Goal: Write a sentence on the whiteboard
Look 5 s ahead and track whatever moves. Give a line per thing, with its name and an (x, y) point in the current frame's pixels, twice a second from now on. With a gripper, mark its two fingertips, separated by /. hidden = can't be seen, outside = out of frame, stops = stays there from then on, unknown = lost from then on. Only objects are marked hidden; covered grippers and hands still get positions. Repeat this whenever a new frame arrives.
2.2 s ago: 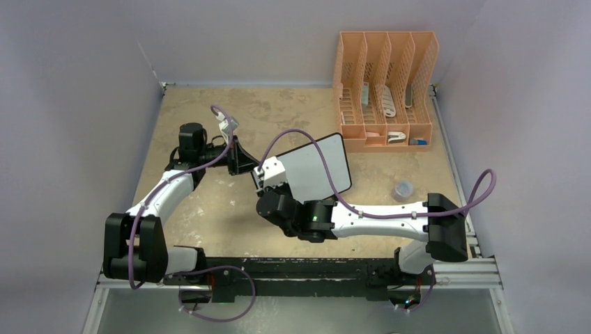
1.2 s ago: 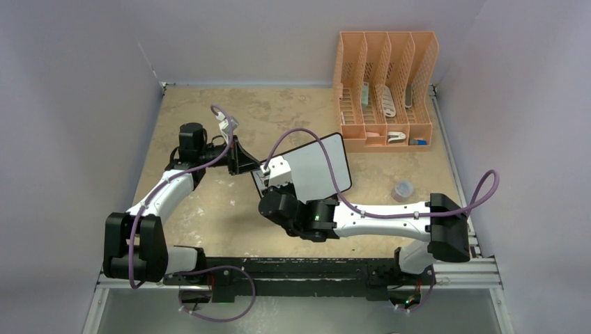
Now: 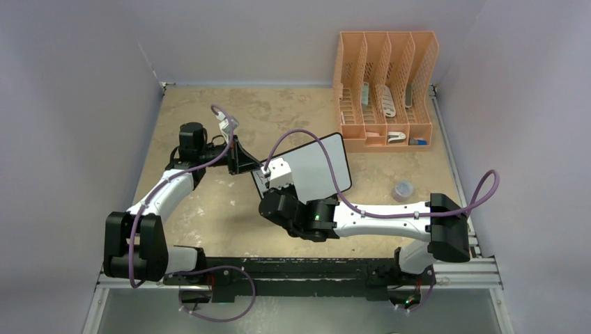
white marker with red ink: (270, 186) (274, 186) (282, 185) (282, 184) (281, 184) stops

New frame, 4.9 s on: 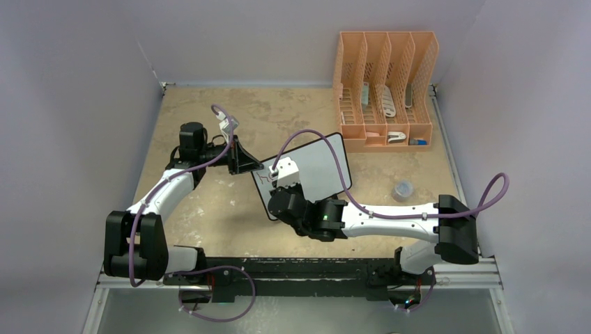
white marker with red ink: (277, 185) (278, 185) (278, 185) (278, 183) (279, 182) (279, 182) (280, 183) (281, 184) (284, 184) (290, 181) (287, 179)
robot's right gripper: (280, 189)/(282, 188) (281, 187)/(283, 187) (282, 185)/(284, 185) (280, 183)/(282, 182) (280, 183)/(282, 182) (280, 184)/(283, 183) (282, 186)/(284, 186) (283, 187)/(286, 186) (286, 186)/(288, 186) (288, 179)/(290, 179) (287, 179)/(289, 178)

